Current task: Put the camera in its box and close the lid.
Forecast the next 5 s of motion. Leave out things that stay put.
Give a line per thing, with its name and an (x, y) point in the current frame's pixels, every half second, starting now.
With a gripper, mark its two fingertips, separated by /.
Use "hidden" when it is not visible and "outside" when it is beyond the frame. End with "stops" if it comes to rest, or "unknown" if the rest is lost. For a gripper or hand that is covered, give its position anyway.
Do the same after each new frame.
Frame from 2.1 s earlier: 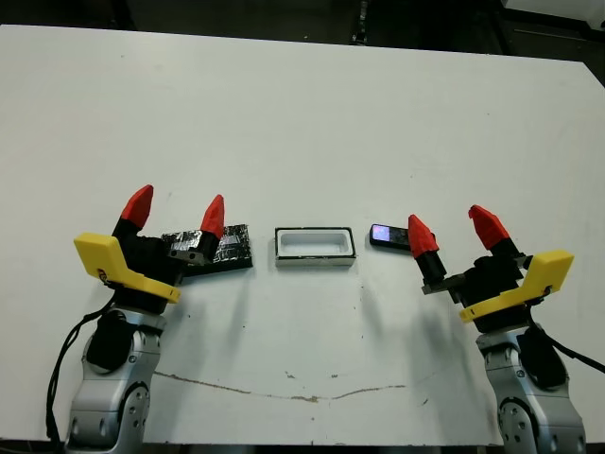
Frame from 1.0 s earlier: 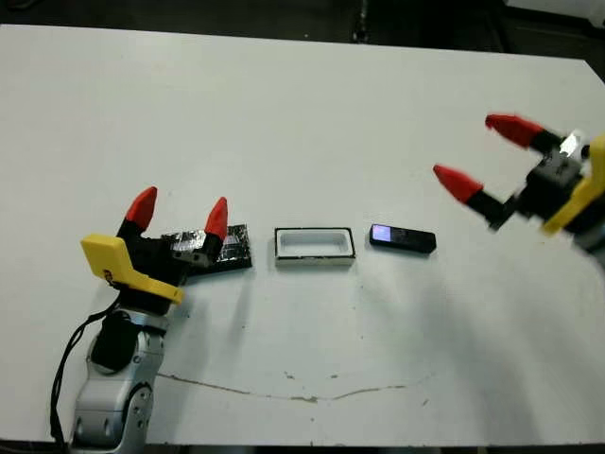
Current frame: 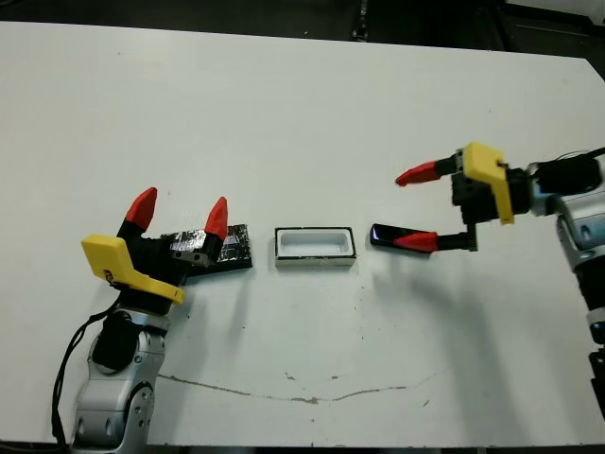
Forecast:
small black camera: (403, 238) (403, 238) (403, 238) (403, 238) (403, 238) (395, 237) (357, 229) (320, 221) (300, 218) (304, 219) (312, 226)
left gripper: (154, 187)/(224, 197) (155, 188)/(224, 198) (155, 189)/(224, 199) (155, 191)/(224, 199) (154, 192)/(223, 200) (153, 193)/(222, 200) (146, 191)/(216, 198) (140, 190)/(210, 196) stops
right gripper: (393, 241)/(395, 182) (389, 253)/(391, 199) (385, 265)/(386, 213) (383, 259)/(384, 218) (381, 253)/(383, 223) (373, 247)/(374, 226) (335, 243)/(337, 221) (298, 238)/(299, 216) (279, 236)/(280, 213) (282, 236)/(284, 213) (291, 243)/(292, 220)

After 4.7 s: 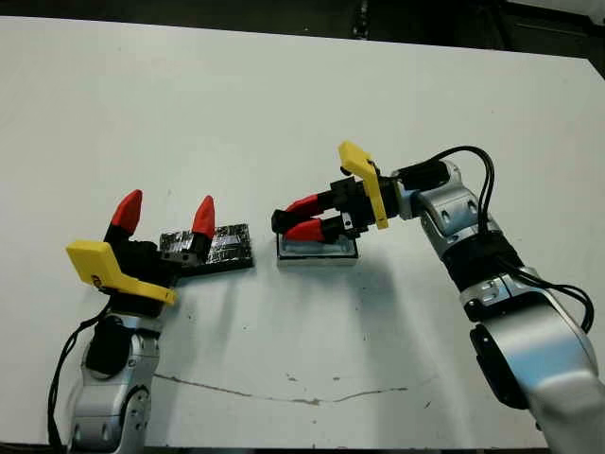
small black camera: (304, 219) (317, 232) (318, 236) (319, 240) stops
left gripper: (140, 190)/(210, 196) (143, 191)/(213, 197) (143, 191)/(213, 197) (144, 191)/(214, 198) (144, 192)/(214, 198) (143, 186)/(213, 196) (139, 171)/(211, 193) (153, 158)/(212, 199) (194, 145)/(216, 219) (224, 194)/(224, 260) (222, 214)/(221, 278)
right gripper: (283, 236)/(285, 212) (296, 249)/(297, 226) (301, 250)/(301, 227) (305, 251)/(305, 228) (328, 258)/(326, 220) (355, 251)/(360, 209) (391, 221)/(415, 195) (419, 213)/(447, 200) (437, 237)/(446, 236) stops

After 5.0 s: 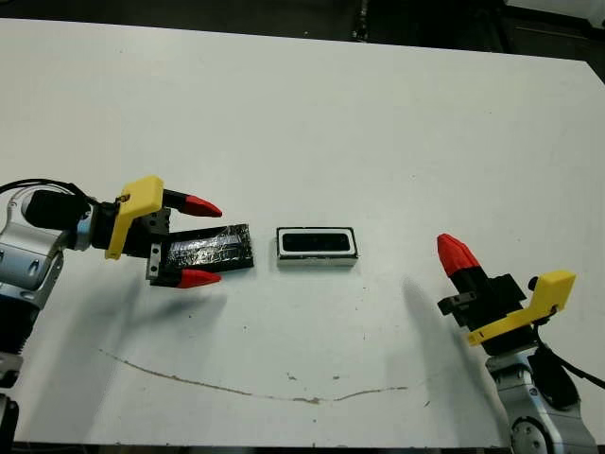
glossy black box lid: (206, 251) (206, 251) (208, 247) (213, 237) (235, 237) (262, 240) (285, 241) (304, 240) (310, 239) (299, 232) (279, 212)
left gripper: (222, 214)/(221, 278) (215, 221)/(218, 275) (211, 223)/(219, 268) (212, 217)/(224, 255) (233, 219)/(246, 256) (260, 223)/(271, 261) (283, 223)/(294, 262) (303, 219)/(314, 260) (308, 219)/(319, 259) (298, 211)/(309, 252) (275, 196)/(290, 233)

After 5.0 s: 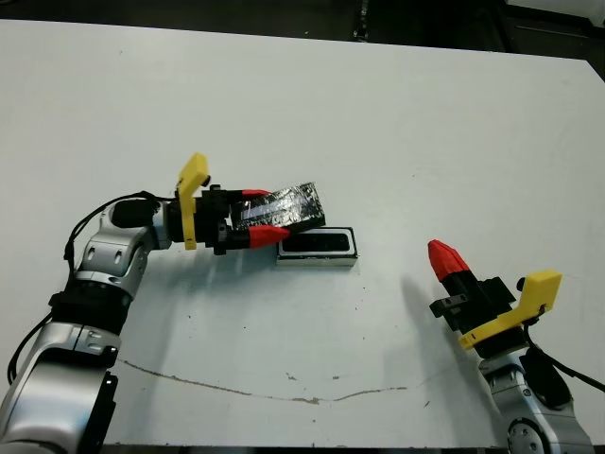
glossy black box lid: (279, 212) (273, 227) (277, 233) (289, 234) (302, 238) (313, 239) (326, 240) (331, 242) (331, 243) (327, 245) (324, 245)
left gripper: (275, 196)/(290, 233) (272, 211)/(287, 246) (276, 218)/(291, 251) (285, 218)/(300, 252) (299, 219)/(312, 256) (310, 220)/(322, 256) (325, 221)/(337, 258) (331, 221)/(342, 261) (335, 223)/(343, 271) (328, 223)/(333, 280) (280, 213)/(289, 270)
right gripper: (429, 242)/(435, 239) (429, 243)/(435, 240) (429, 243)/(435, 240) (429, 243)/(435, 240) (429, 243)/(435, 240) (429, 243)/(435, 240) (433, 243)/(439, 240) (442, 242)/(449, 239) stops

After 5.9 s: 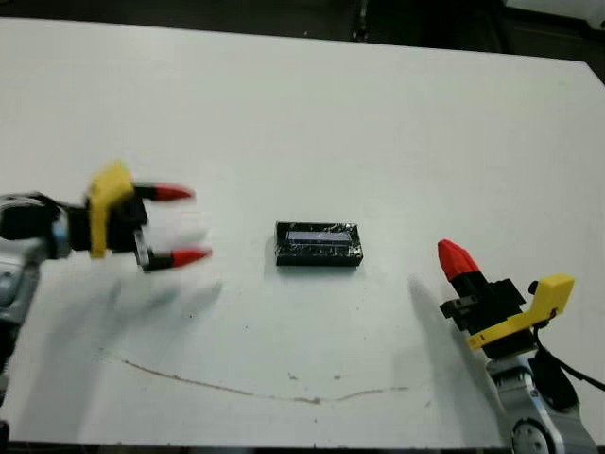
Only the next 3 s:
left gripper: (195, 194)/(212, 253) (248, 155)/(274, 188) (323, 193)/(332, 201) (328, 216)/(333, 221) (318, 220)/(322, 224) (236, 186)/(241, 189) (176, 179)/(182, 181)
right gripper: (439, 242)/(445, 239) (439, 241)/(445, 239) (441, 240)/(446, 237) (441, 240)/(447, 238) (441, 241)/(446, 238) (447, 227)/(454, 224) (447, 215)/(455, 213)

